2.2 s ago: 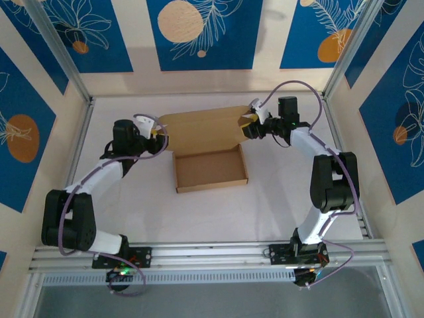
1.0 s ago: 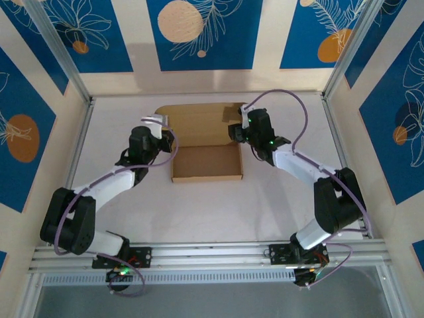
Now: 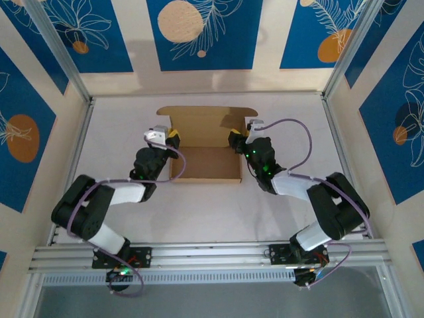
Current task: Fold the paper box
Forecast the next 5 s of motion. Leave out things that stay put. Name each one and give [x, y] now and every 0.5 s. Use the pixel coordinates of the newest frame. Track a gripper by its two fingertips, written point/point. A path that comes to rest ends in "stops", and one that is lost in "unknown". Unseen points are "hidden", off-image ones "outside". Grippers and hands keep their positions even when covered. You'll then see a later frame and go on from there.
brown cardboard box: [207, 143] [207, 143] [206, 150] [206, 155] [205, 160] [205, 159] [205, 159] [207, 157] [211, 153] [214, 150] [214, 150]
robot's left gripper: [173, 130]/[177, 131] [174, 132]/[179, 132] [174, 139]/[180, 140] [173, 146]/[179, 148] [172, 148]/[179, 150] [172, 148]/[179, 150] [172, 148]/[178, 149] [174, 149]/[179, 150] [174, 153]/[179, 155] [173, 153]/[180, 156] [155, 124]/[173, 131]
robot's right gripper: [232, 130]/[243, 130] [228, 126]/[240, 125] [229, 142]/[242, 139] [229, 150]/[242, 147] [229, 153]/[242, 150] [231, 150]/[243, 151] [231, 145]/[242, 150] [232, 154]/[243, 160] [231, 157]/[245, 161] [234, 153]/[249, 151] [257, 130]/[273, 126]

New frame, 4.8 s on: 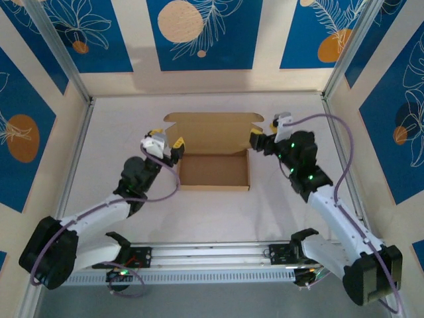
brown cardboard box: [214, 150] [214, 150] [212, 150] [210, 153] [210, 158] [214, 155] [212, 157] [211, 155] [207, 150] [210, 144] [212, 146]
robot's left gripper: [162, 130]/[180, 137] [156, 129]/[171, 135] [169, 126]/[174, 128] [172, 132]/[174, 133] [174, 137]/[174, 137] [176, 138]/[176, 138] [174, 138]/[174, 138] [173, 138]/[173, 138] [170, 135]/[170, 135] [173, 131]/[173, 131] [177, 132]/[178, 132]
robot's right gripper: [253, 130]/[270, 126] [253, 134]/[269, 130] [251, 132]/[260, 128] [251, 138]/[256, 136] [244, 143]/[247, 142] [248, 134]/[256, 133] [247, 141]/[256, 137] [252, 141]/[259, 139] [245, 140]/[246, 140] [244, 130]/[244, 130] [243, 131]/[244, 131]

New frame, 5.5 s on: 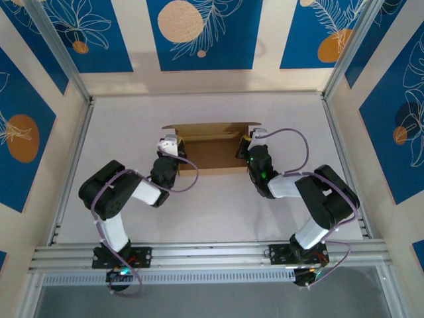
brown cardboard box: [213, 148] [214, 152] [215, 154] [215, 153] [215, 153] [215, 153] [216, 154] stops
robot's left gripper: [178, 137]/[180, 137] [179, 144]/[181, 144] [180, 148]/[181, 148] [181, 149]/[181, 149] [180, 148]/[180, 148] [180, 149]/[180, 149] [181, 151]/[186, 152] [180, 152]/[195, 158] [173, 158]/[186, 162] [164, 132]/[180, 132] [176, 142]/[190, 141]
robot's right gripper: [245, 137]/[245, 137] [245, 142]/[246, 142] [242, 153]/[246, 153] [237, 152]/[247, 151] [226, 161]/[231, 159] [222, 134]/[226, 131] [226, 145]/[231, 146] [228, 144]/[234, 145] [229, 144]/[235, 145] [228, 150]/[234, 150] [229, 154]/[236, 154]

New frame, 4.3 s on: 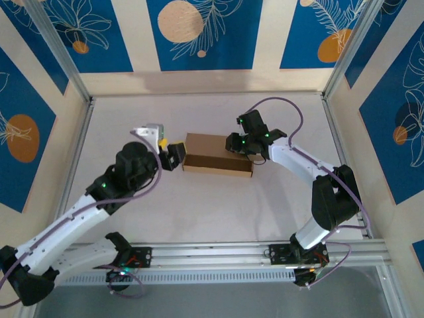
robot's left gripper: [167, 140]/[182, 142] [170, 135]/[184, 133] [178, 150]/[191, 150] [178, 150]/[191, 150] [179, 150]/[192, 150] [180, 155]/[192, 154] [182, 155]/[192, 153] [176, 163]/[188, 160] [169, 164]/[182, 161] [175, 166]/[186, 163] [175, 165]/[187, 163]
robot's right gripper: [228, 145]/[235, 146] [229, 154]/[235, 155] [234, 150]/[244, 151] [254, 154]/[268, 158] [252, 157]/[262, 160] [251, 161]/[258, 162] [252, 158]/[254, 158] [251, 163]/[258, 165] [254, 163]/[263, 165] [252, 166]/[259, 168] [249, 165]/[255, 166]

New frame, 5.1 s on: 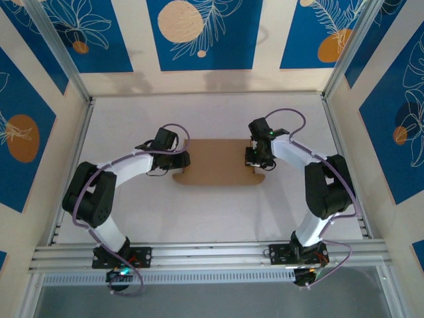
brown cardboard box: [219, 162] [219, 161] [221, 161] [221, 161] [221, 161] [222, 163] [221, 161] [220, 160] [218, 157] [216, 153] [220, 143]
robot's left gripper: [176, 165]/[187, 163] [177, 163]/[187, 162] [181, 161]/[189, 159] [186, 161]/[188, 161] [186, 159]/[186, 159] [188, 160]/[188, 160] [187, 160]/[187, 160] [173, 164]/[181, 163] [189, 153]/[203, 177] [210, 153]/[211, 171] [217, 148]/[220, 161]
robot's right gripper: [249, 165]/[255, 165] [249, 164]/[257, 164] [250, 154]/[262, 162] [241, 156]/[253, 165] [246, 149]/[256, 161] [252, 154]/[266, 166] [243, 153]/[252, 165] [242, 153]/[246, 161] [243, 152]/[246, 162] [241, 150]/[243, 160] [245, 143]/[246, 154]

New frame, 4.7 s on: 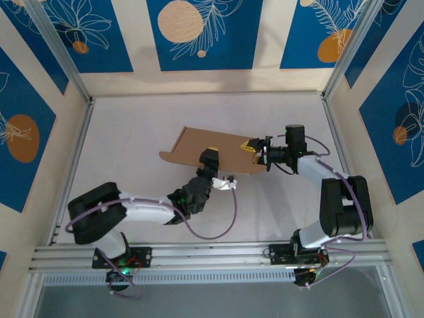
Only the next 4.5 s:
brown cardboard box: [215, 151] [224, 138] [232, 125] [236, 117] [233, 114] [231, 111] [228, 109] [226, 107] [226, 117] [226, 127]
robot's left gripper: [215, 149]/[215, 163] [215, 145]/[226, 164] [199, 153]/[216, 160] [224, 138]/[226, 136] [223, 132]/[223, 132] [225, 125]/[225, 125] [224, 122]/[224, 122] [222, 122]/[223, 122] [213, 137]/[216, 135] [191, 132]/[206, 145]
robot's right gripper: [241, 149]/[243, 159] [253, 133]/[254, 144] [263, 126]/[263, 135] [264, 121]/[263, 130] [263, 120]/[261, 130] [260, 116]/[255, 127] [260, 111]/[255, 123] [257, 114]/[253, 125] [263, 115]/[260, 126] [259, 129]/[258, 141]

